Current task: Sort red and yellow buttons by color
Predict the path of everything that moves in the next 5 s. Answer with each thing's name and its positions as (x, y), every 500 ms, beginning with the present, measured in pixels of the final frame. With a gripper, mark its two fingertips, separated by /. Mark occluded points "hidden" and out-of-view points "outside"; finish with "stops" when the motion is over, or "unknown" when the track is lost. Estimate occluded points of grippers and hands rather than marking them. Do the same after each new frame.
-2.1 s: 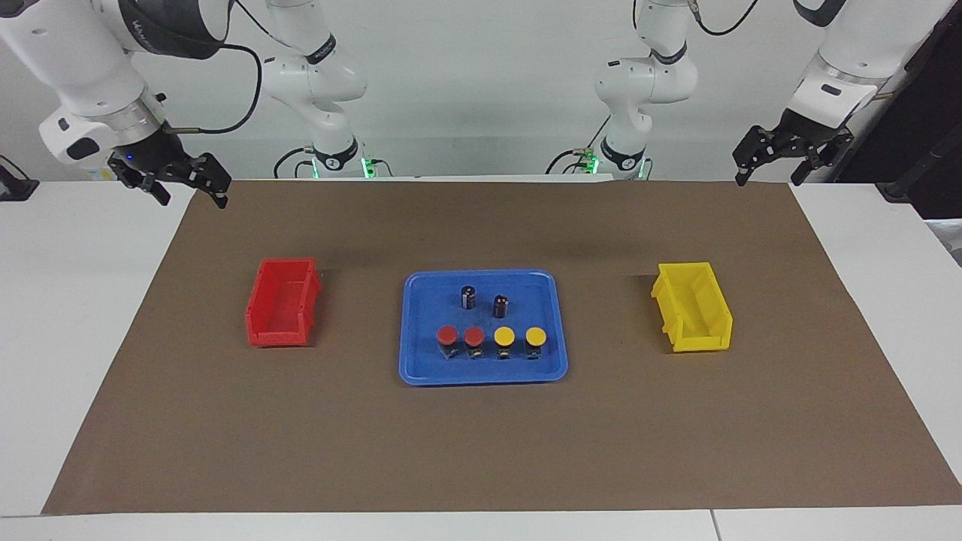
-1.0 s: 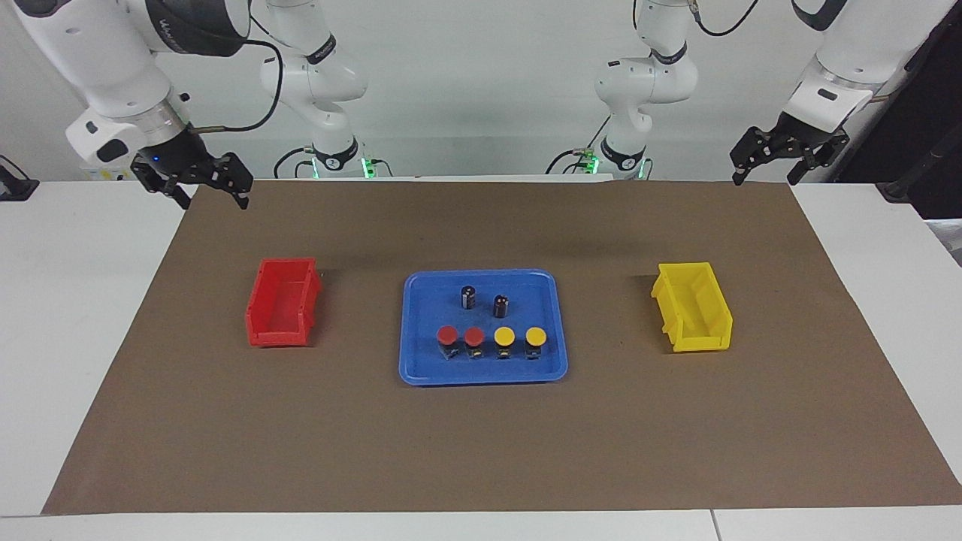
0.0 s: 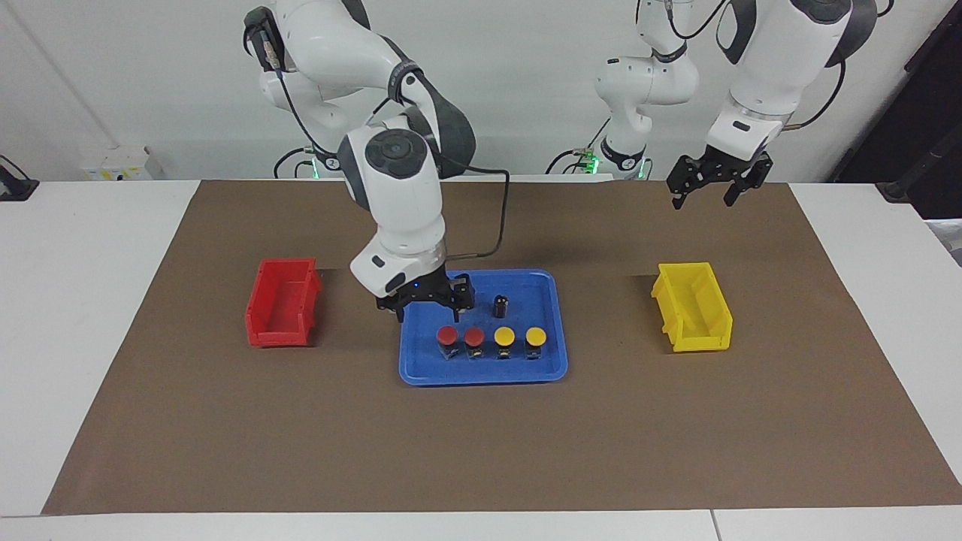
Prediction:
red push button: (448, 341) (448, 341) (448, 341) (448, 341) (448, 342) (447, 343) (434, 342) (364, 316) (276, 286) stops
robot's left gripper: (681, 206)/(729, 202) (651, 214)/(697, 209) (581, 271)/(626, 267) (529, 308)/(573, 304) (524, 331)/(564, 326) (528, 336)/(557, 331) stops
robot's right gripper: (401, 318)/(451, 318) (418, 345)/(462, 344) (419, 343)/(457, 341) (421, 344)/(457, 342) (425, 339)/(459, 337) (428, 339)/(455, 335) (423, 339)/(442, 337) (347, 311)/(368, 309) (260, 279)/(281, 278) (256, 278)/(275, 279) (270, 283)/(288, 285)

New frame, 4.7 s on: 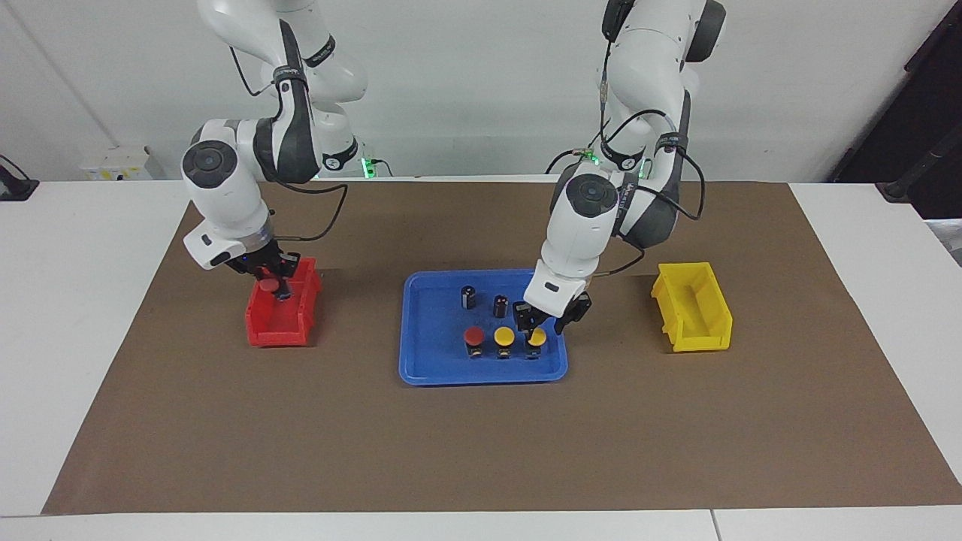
yellow push button: (535, 343) (535, 343) (535, 343) (535, 343) (535, 343) (539, 338) (586, 311) (689, 290) (705, 287) (698, 288) (692, 293)
robot's left gripper: (528, 338)/(556, 333) (528, 338)/(556, 333) (528, 338)/(556, 333) (527, 340)/(555, 335) (520, 338)/(547, 333) (525, 337)/(543, 334) (569, 302)/(588, 296) (692, 277)/(711, 274) (693, 277)/(710, 274) (691, 281)/(707, 277) (685, 288)/(701, 285)
robot's right gripper: (262, 280)/(281, 282) (272, 283)/(290, 286) (272, 284)/(290, 286) (265, 282)/(296, 286) (249, 275)/(284, 278) (239, 261)/(282, 260) (250, 260)/(302, 257) (370, 284)/(420, 286) (446, 330)/(492, 334) (448, 339)/(486, 342) (448, 339)/(483, 342)

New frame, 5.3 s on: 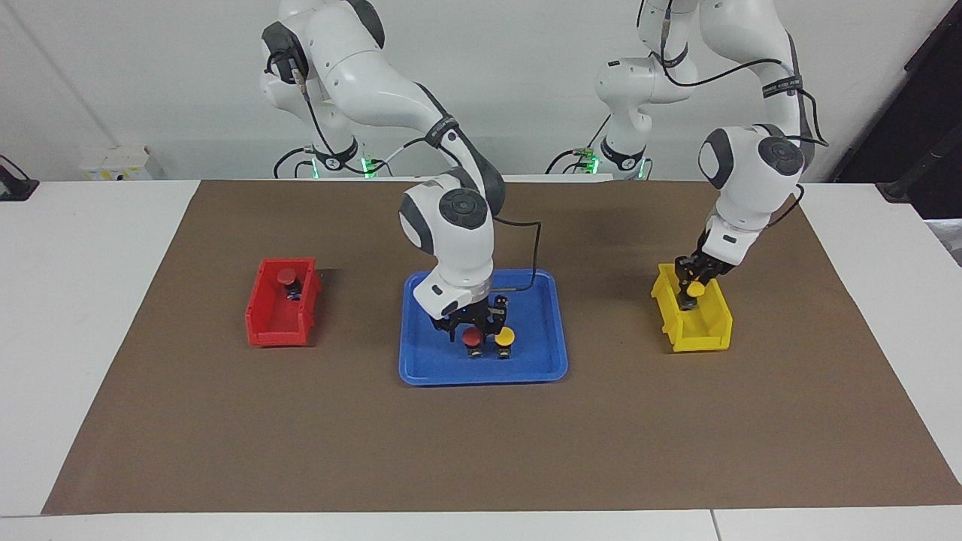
red push button: (472, 343) (470, 344) (373, 323) (274, 303) (276, 305) (280, 304) stops
yellow push button: (504, 343) (504, 343) (504, 343) (504, 343) (504, 343) (504, 343) (505, 342) (542, 331) (629, 313) (706, 333) (707, 317)
robot's left gripper: (684, 289)/(701, 286) (685, 291)/(714, 285) (682, 276)/(724, 270) (580, 261)/(625, 257) (503, 312)/(546, 304) (488, 345)/(530, 335) (492, 345)/(514, 339) (505, 333)/(524, 328) (632, 309)/(652, 304) (700, 335)/(719, 330) (697, 314)/(715, 312)
robot's right gripper: (453, 340)/(482, 342) (459, 342)/(478, 343) (348, 315)/(370, 315) (255, 305)/(277, 303) (262, 305)/(283, 303) (268, 305)/(288, 303) (271, 309)/(290, 307) (258, 308)/(297, 304) (235, 295)/(282, 291) (213, 246)/(266, 243) (174, 179)/(227, 180)

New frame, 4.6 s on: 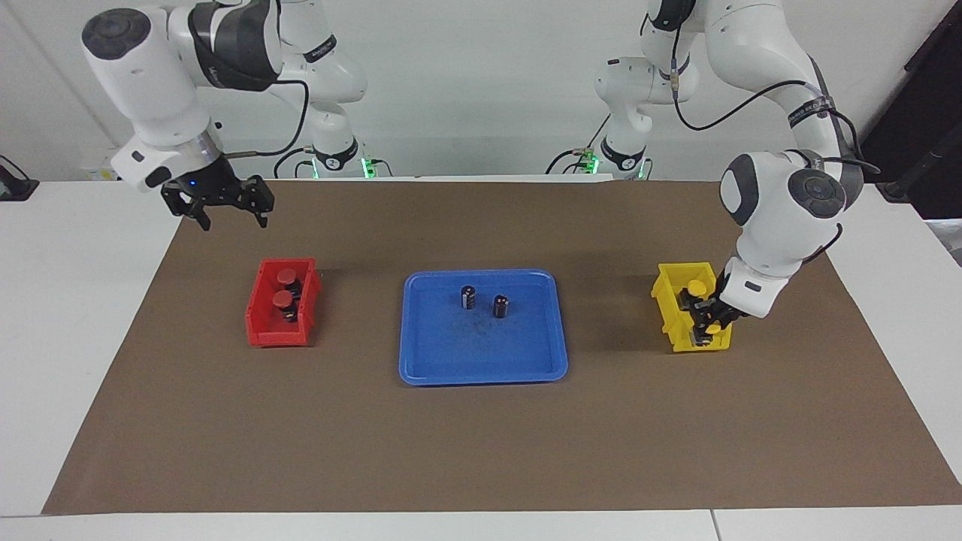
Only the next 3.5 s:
robot's left gripper: (701, 331)/(720, 327) (700, 312)/(718, 309) (703, 321)/(720, 317) (691, 322)/(711, 317) (695, 321)/(725, 314) (714, 290)/(758, 283) (731, 210)/(779, 204) (730, 202)/(777, 197)
robot's right gripper: (208, 225)/(261, 223) (171, 176)/(223, 178) (175, 184)/(228, 184) (165, 180)/(218, 181) (174, 179)/(228, 179) stops

